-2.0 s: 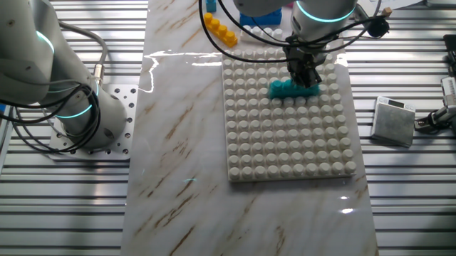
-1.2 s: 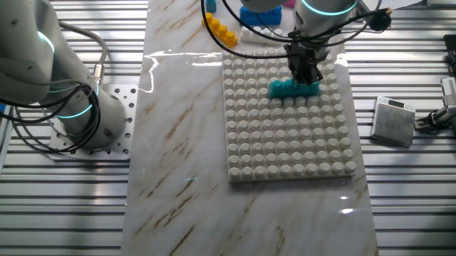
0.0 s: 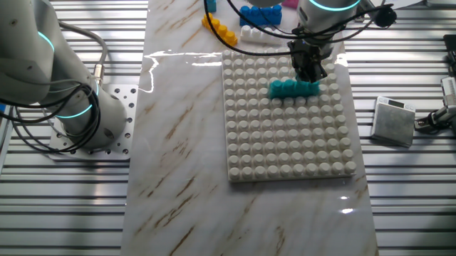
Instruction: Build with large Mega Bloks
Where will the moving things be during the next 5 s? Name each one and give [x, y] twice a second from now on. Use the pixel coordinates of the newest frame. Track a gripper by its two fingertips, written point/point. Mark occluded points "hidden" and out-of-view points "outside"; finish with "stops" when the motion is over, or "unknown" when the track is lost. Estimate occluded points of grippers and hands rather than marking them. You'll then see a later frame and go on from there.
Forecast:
gripper: [301, 79]/[301, 79] [303, 81]/[303, 81] [302, 80]/[302, 80] [300, 82]/[300, 82] [294, 83]/[294, 83] [295, 82]/[295, 82] [295, 82]/[295, 82] [302, 76]/[302, 76] [313, 73]/[313, 73] stops

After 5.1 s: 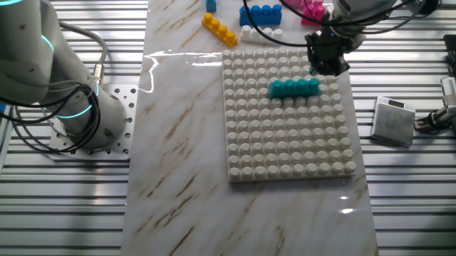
gripper: [313, 73]/[313, 73] [311, 56]/[311, 56] [303, 39]/[303, 39] [304, 39]/[304, 39] [304, 39]/[304, 39] [293, 29]/[293, 29] [277, 14]/[277, 14] stops

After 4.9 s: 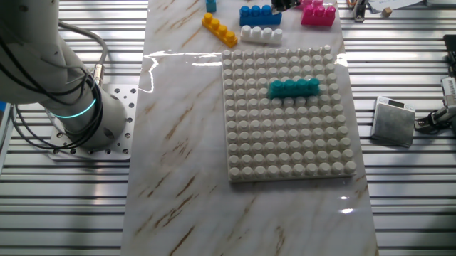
blue four-stud block: [260, 16] [260, 16] [260, 16] [260, 16] [260, 16] [260, 16] [260, 14] [262, 12] [269, 10] [276, 12] [276, 12]
gripper: [274, 14]/[274, 14] [269, 8]/[269, 8] [263, 4]/[265, 11] outside/[266, 16] [260, 1]/[263, 17] [261, 9]/[263, 20] [261, 11]/[263, 20] [262, 8]/[264, 15] [271, 4]/[274, 12] [276, 8]/[279, 16] [276, 8]/[280, 16]

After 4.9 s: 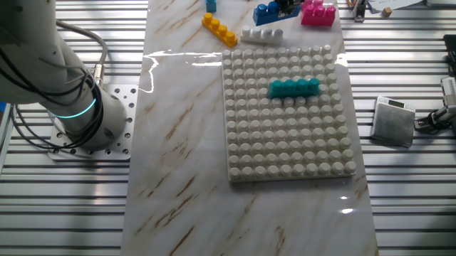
blue four-stud block: [276, 12] [276, 12] [276, 11] [277, 11] [280, 14] [286, 39] [287, 45] [289, 47] [293, 50] [300, 73] [299, 76]
gripper: [276, 8]/[280, 16] [276, 8]/[279, 16] [277, 8]/[279, 16] [277, 8]/[279, 16] [281, 13]/[284, 20] [287, 37]/[290, 45] [286, 39]/[290, 47] [287, 39]/[289, 47] [295, 49]/[297, 58] [301, 69]/[303, 79] [301, 72]/[303, 82]

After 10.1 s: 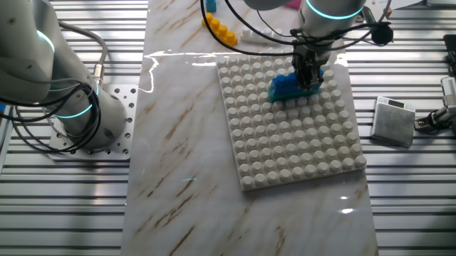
gripper: [298, 76]/[301, 86] [298, 77]/[301, 86] [298, 77]/[301, 86] [298, 77]/[301, 86] [298, 74]/[302, 83] [298, 75]/[301, 84] [297, 71]/[303, 87] [293, 55]/[304, 81] [297, 57]/[304, 75] [303, 66]/[304, 67] [304, 70]/[304, 70]

